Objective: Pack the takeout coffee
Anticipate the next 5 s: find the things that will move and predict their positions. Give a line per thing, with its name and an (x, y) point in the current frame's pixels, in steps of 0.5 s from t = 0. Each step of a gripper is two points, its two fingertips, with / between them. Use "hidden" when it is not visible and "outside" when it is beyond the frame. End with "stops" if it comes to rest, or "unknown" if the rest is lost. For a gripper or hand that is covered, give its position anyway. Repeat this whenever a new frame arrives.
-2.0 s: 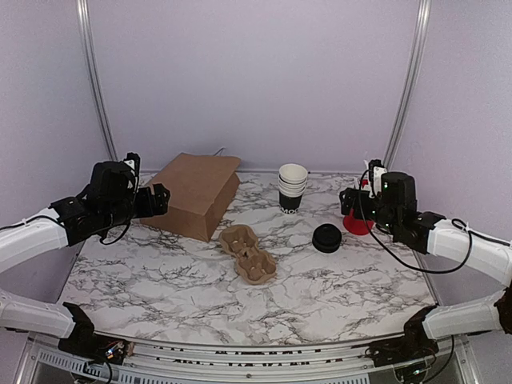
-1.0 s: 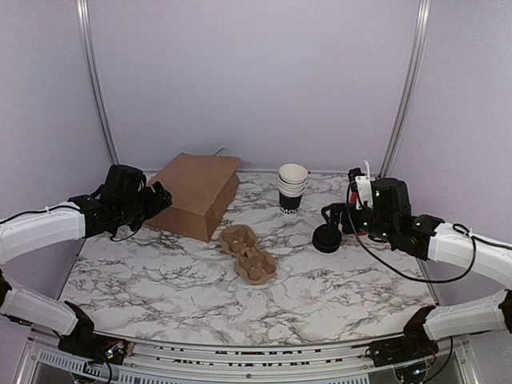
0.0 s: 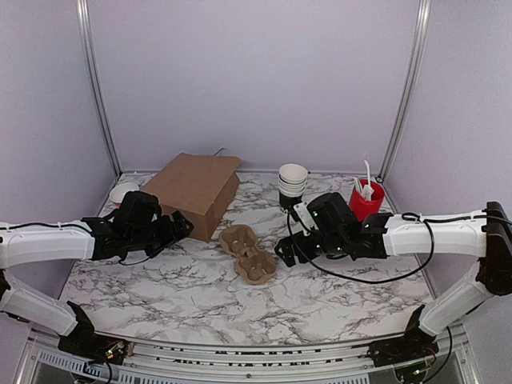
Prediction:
cardboard cup carrier: (248, 254) (248, 254) (247, 250) (240, 226) (242, 214) stops
black paper coffee cup: (293, 180) (293, 180) (293, 180) (293, 180) (293, 180) (293, 180) (293, 180) (294, 179) (297, 176) (298, 168) (296, 161)
robot's left gripper: (167, 242)/(192, 226) (163, 222)/(185, 202) (162, 220)/(183, 200) (153, 214)/(174, 192) (148, 226)/(170, 205) (148, 205)/(174, 190) (128, 188)/(160, 187) (113, 191)/(147, 191) (113, 191)/(146, 192) (116, 192)/(149, 194) (120, 194)/(153, 194)
robot's right gripper: (277, 249)/(305, 237) (270, 257)/(298, 243) (248, 313)/(275, 295) (252, 246)/(281, 238) (244, 227)/(274, 216) (269, 168)/(291, 162) (276, 178)/(289, 173) (284, 177)/(286, 176) (287, 172)/(287, 172) (285, 163)/(285, 163) (285, 149)/(286, 149)

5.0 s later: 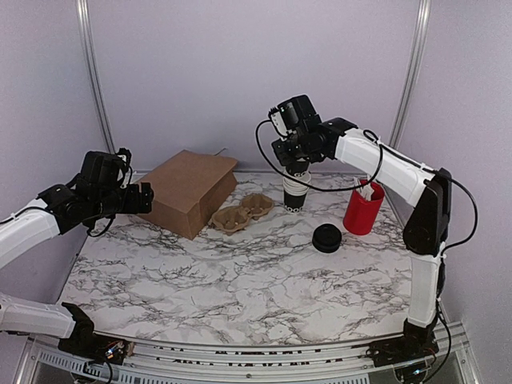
black paper coffee cup: (298, 158) (280, 196) (269, 258) (267, 264) stops
black plastic lid: (327, 234) (327, 234) hidden hidden hidden (327, 234) (327, 234) (327, 234) (327, 234) (327, 230) (310, 228)
robot's left gripper: (120, 194)/(152, 194) (148, 175)/(179, 169) (157, 175)/(187, 171) (150, 175)/(179, 170) (151, 177)/(180, 172) (153, 179)/(182, 174) stops
robot's right gripper: (286, 150)/(286, 150) (281, 152)/(282, 152) (259, 255)/(259, 255) (249, 265)/(252, 263) (250, 266)/(261, 257) (282, 232)/(311, 220) (315, 227)/(342, 222) (315, 234)/(339, 228) (317, 234)/(338, 229) (319, 228)/(340, 224) (305, 223)/(327, 217)

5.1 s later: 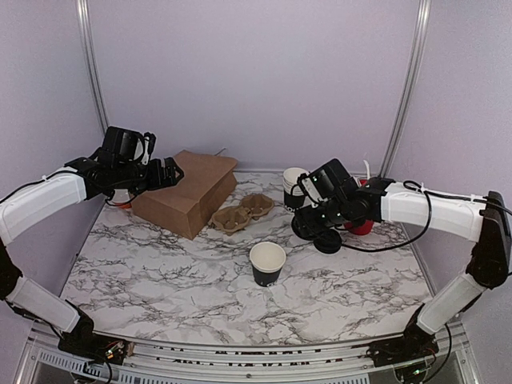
black plastic lid: (306, 227) (277, 247) (269, 254) (266, 254) stops
robot's right gripper: (296, 225)/(317, 217) (264, 248)/(285, 234) (258, 253)/(278, 239) (253, 255)/(274, 241) stops

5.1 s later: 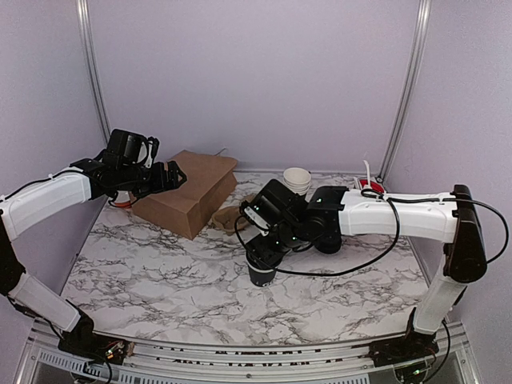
robot's left gripper: (158, 186)/(185, 179) (158, 186)/(185, 179) (176, 194)/(203, 188) (195, 226)/(223, 220) (201, 233)/(230, 227) (213, 248)/(242, 245) (224, 246)/(254, 243) (229, 245)/(259, 243) stops
robot's right gripper: (251, 256)/(272, 241) (250, 256)/(271, 241) (251, 255)/(272, 241) (251, 256)/(276, 240) (251, 254)/(277, 237) (287, 230)/(309, 223) (288, 240)/(304, 237) (284, 241)/(299, 239) (287, 250)/(302, 248) (277, 246)/(292, 243) (282, 242)/(298, 240)

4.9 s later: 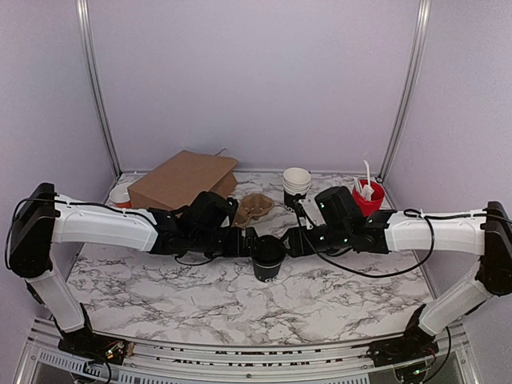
black paper coffee cup: (267, 259) (269, 259) (268, 259) (270, 259) (270, 258) (269, 255) (267, 254) (265, 252) (263, 252) (256, 251) (255, 251)
black plastic lid: (268, 249) (270, 249) (269, 249) (271, 249) (272, 247) (272, 246) (269, 244) (266, 242) (264, 242) (256, 242) (255, 242)
robot's left gripper: (232, 248)/(261, 246) (232, 248)/(262, 246) (232, 248)/(262, 246) (233, 248)/(263, 246) (236, 244)/(266, 243) (238, 245)/(268, 244) (235, 242)/(266, 241) (232, 254)/(262, 253) (230, 254)/(261, 254) (230, 243)/(255, 241) (249, 236)/(249, 236)
robot's right gripper: (278, 244)/(293, 242) (285, 237)/(301, 234) (283, 245)/(297, 244) (284, 225)/(300, 223) (282, 235)/(298, 232) (287, 246)/(302, 243) (281, 237)/(297, 233) (270, 214)/(285, 209) (259, 235)/(269, 232) stops

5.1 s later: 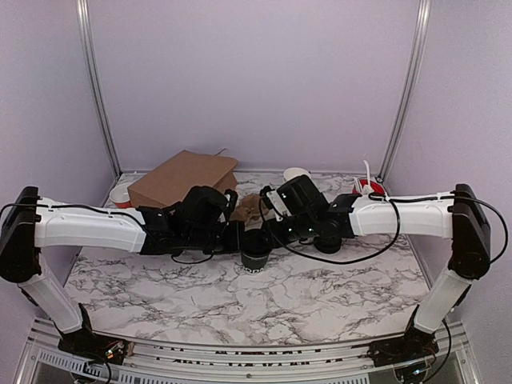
robot's left gripper: (250, 242)/(250, 241) (248, 246)/(248, 246) (249, 240)/(249, 240) (241, 262)/(241, 262) (251, 242)/(251, 242) (248, 239)/(248, 239) (249, 261)/(250, 261) (248, 234)/(248, 234) (237, 233)/(244, 233) (233, 245)/(240, 245) (234, 252)/(241, 251)
robot's right gripper: (260, 237)/(270, 233) (258, 238)/(269, 235) (258, 239)/(269, 235) (259, 237)/(270, 233) (259, 237)/(269, 234) (258, 237)/(269, 234) (259, 235)/(269, 231) (257, 235)/(268, 231) (257, 233)/(274, 227) (279, 224)/(294, 221) (271, 233)/(285, 230)

